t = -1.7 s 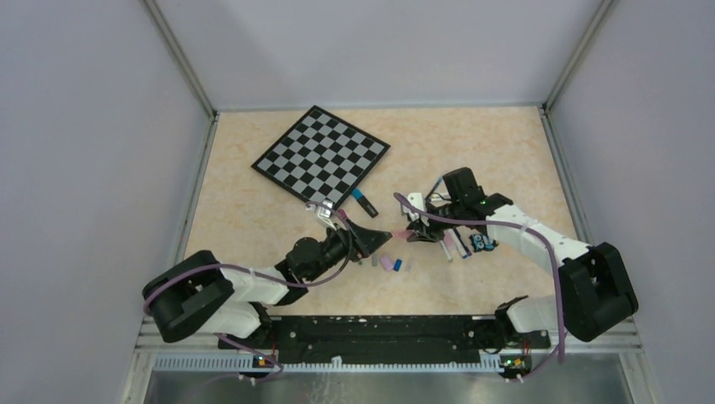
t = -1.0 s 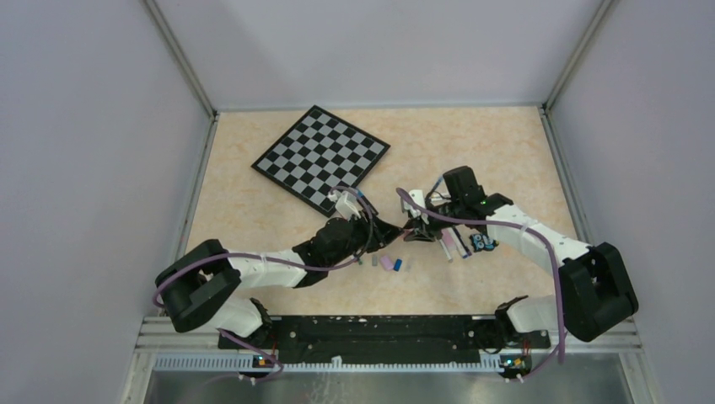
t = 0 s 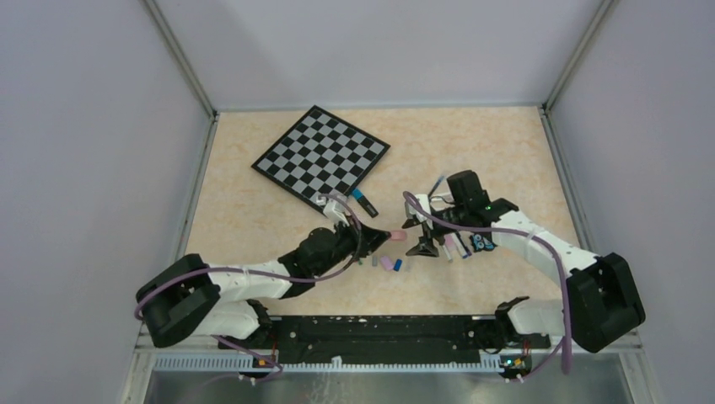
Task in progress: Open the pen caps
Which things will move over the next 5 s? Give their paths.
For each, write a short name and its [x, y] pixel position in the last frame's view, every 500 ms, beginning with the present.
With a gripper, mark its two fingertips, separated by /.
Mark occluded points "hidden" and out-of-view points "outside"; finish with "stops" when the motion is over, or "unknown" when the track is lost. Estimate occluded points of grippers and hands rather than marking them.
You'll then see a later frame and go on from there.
pink highlighter: [391, 235] [392, 237] [393, 239] [393, 240] [394, 241] [393, 243] [391, 241] [399, 237] [406, 239] stops
robot's left gripper: [388, 233]/[389, 233] [379, 236]/[379, 236] [386, 240]/[386, 240] [390, 239]/[390, 239] [393, 240]/[393, 240] [381, 243]/[382, 244] [374, 239]/[374, 240] [396, 238]/[400, 246] [409, 248]/[413, 266] [367, 223]/[382, 242] [379, 223]/[394, 239]
robot's right gripper: [406, 252]/[402, 228] [418, 246]/[415, 222] [416, 247]/[413, 228] [405, 248]/[403, 235] [403, 244]/[401, 238] [402, 247]/[401, 244] [401, 242]/[400, 239] [403, 240]/[403, 238] [407, 236]/[407, 234] stops

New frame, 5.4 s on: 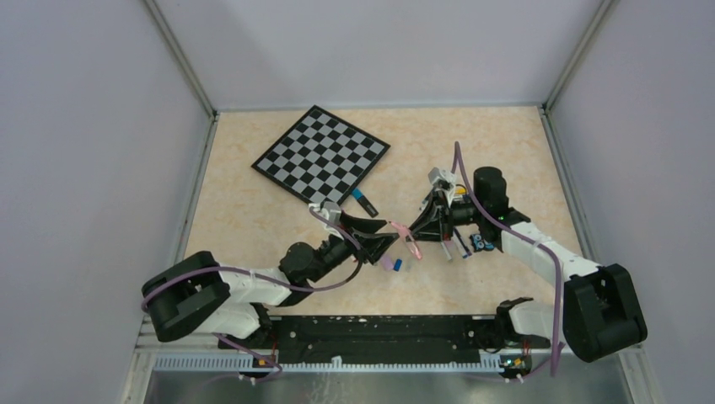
pink highlighter: [408, 239] [409, 242] [410, 244] [399, 238] [411, 250] [412, 251] [436, 228] [453, 219] [459, 227] [464, 235] [466, 237]
robot's left gripper: [388, 222]/[398, 233] [394, 222]/[401, 230] [401, 229]/[401, 229] [389, 228]/[389, 228] [405, 239]/[405, 239] [408, 240]/[408, 240] [372, 216]/[390, 234] [339, 230]/[361, 239] stops
robot's right gripper: [405, 236]/[404, 234] [405, 239]/[404, 236] [405, 240]/[404, 237] [419, 241]/[418, 222] [417, 249]/[411, 232] [404, 254]/[404, 252] [418, 234]/[418, 232] [455, 221]/[456, 220] [464, 227]/[465, 227] [465, 238]/[469, 236] [464, 233]/[470, 230]

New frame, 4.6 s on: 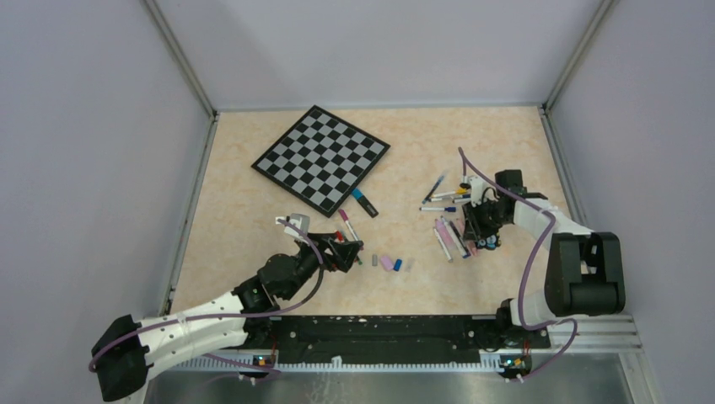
black highlighter with blue tip: [366, 204] [366, 204] [366, 204] hidden [366, 204] [366, 204] [367, 204] [368, 205] [372, 211] [395, 213] [413, 217]
light blue highlighter cap: [356, 194] [356, 194] [356, 194] hidden hidden hidden hidden hidden hidden [394, 196] [410, 201]
robot's left gripper: [339, 234]/[361, 241] [340, 235]/[361, 240] [341, 224]/[366, 225] [356, 208]/[376, 205] [355, 204]/[372, 199] [356, 206]/[372, 201] [359, 206]/[373, 201] [366, 204]/[370, 203] [370, 207]/[374, 205] [398, 214]/[401, 213] [412, 217]/[416, 217]
robot's right gripper: [465, 237]/[470, 235] [464, 231]/[470, 228] [459, 213]/[464, 208] [457, 215]/[462, 210] [457, 216]/[462, 211] [457, 218]/[462, 212] [457, 219]/[461, 214] [457, 219]/[461, 214] [441, 223]/[446, 216] [422, 234]/[425, 220] [409, 237]/[415, 228]

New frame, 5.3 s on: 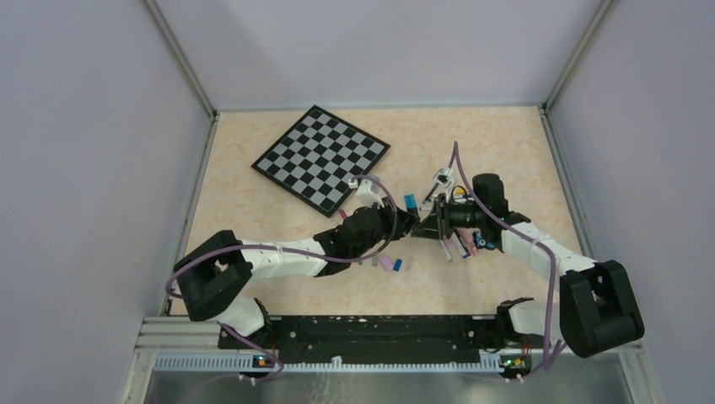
black highlighter with blue tip: [413, 217] [412, 225] [414, 240] [414, 248] [412, 247] [407, 232] [402, 226] [402, 217] [412, 231] [453, 209] [474, 208]
light blue highlighter cap: [409, 201] [405, 210] [406, 227] [406, 237] [406, 236] [402, 219] [394, 215] [394, 206] [326, 149] [321, 176] [340, 225]
robot's left gripper: [414, 218]/[417, 218] [391, 215]/[413, 225] [392, 230]/[405, 253] [407, 234]/[416, 252] [409, 237]/[409, 237] [405, 214]/[405, 214] [392, 209]/[392, 209] [395, 201]/[395, 201] [306, 118]/[306, 118] [327, 177]/[327, 177] [346, 234]/[346, 234]
robot's right gripper: [411, 232]/[412, 231] [412, 236]/[413, 235] [417, 257]/[417, 255] [417, 262]/[416, 261] [416, 264]/[415, 263] [408, 247]/[408, 245] [406, 237]/[406, 235] [407, 232]/[407, 230] [418, 255]/[418, 254] [460, 219]/[461, 218] [480, 225]/[481, 224]

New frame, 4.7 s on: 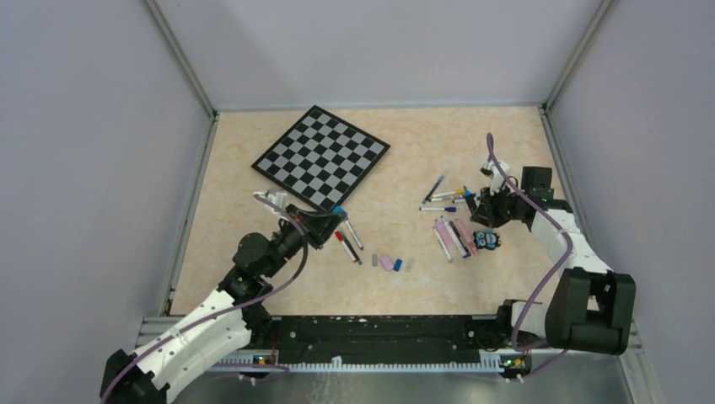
black highlighter with blue tip: [471, 203] [477, 213] [474, 219] [472, 219] [472, 221] [475, 223] [477, 229] stops
light blue highlighter cap: [338, 212] [342, 236] [341, 237] [341, 237] [341, 237] [342, 238] [347, 244] [367, 243] hidden [420, 263] [420, 263]
small blue and black toy: [486, 239] [486, 239] [486, 239] [487, 239] [490, 241] [498, 245] stops
robot's left gripper: [343, 212]/[343, 212] [346, 238]/[346, 238] [345, 237]/[345, 237] [345, 238]/[345, 238] [346, 239]/[346, 239] [346, 240]/[346, 240] [351, 245]/[351, 245] [368, 244]/[368, 244] [415, 263]/[416, 263] [418, 262]/[426, 265] [409, 245]/[418, 249]
robot's right gripper: [474, 217]/[475, 216] [480, 228]/[481, 228] [477, 233]/[478, 233] [473, 233]/[474, 233] [474, 233]/[475, 233] [479, 237]/[481, 237] [476, 239]/[487, 235] [474, 219]/[485, 210] stops

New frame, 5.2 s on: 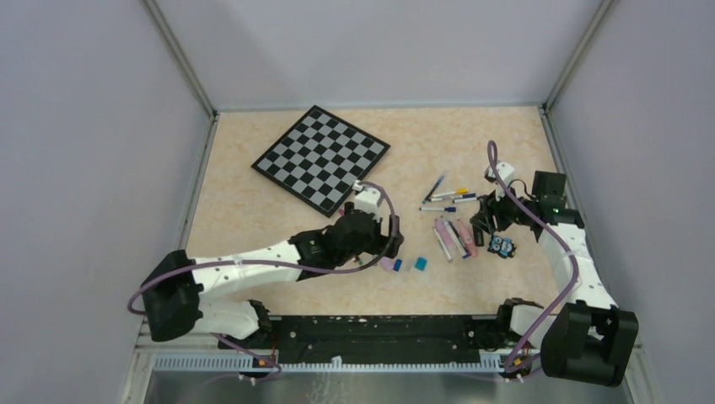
white marker with magenta cap: [351, 229] [351, 229] [351, 229] [351, 229] [351, 229] [353, 229] [355, 228] [368, 224] [397, 222] [419, 218] [421, 214]
robot's left gripper: [373, 229]/[401, 238] [342, 229]/[369, 224] [346, 229]/[360, 225] [351, 229]/[359, 227] [352, 231]/[357, 230] [351, 233]/[354, 232] [355, 232]/[355, 232] [367, 227]/[367, 227] [403, 228]/[403, 228] [421, 222]/[421, 222] [423, 220]/[423, 220]
robot's right gripper: [471, 219]/[481, 210] [471, 219]/[480, 210] [470, 220]/[480, 211] [470, 220]/[480, 211] [471, 220]/[480, 211] [471, 220]/[480, 211] [471, 220]/[480, 211] [466, 220]/[475, 211] [436, 236]/[437, 225] [423, 236]/[423, 228] [416, 234]/[416, 234]

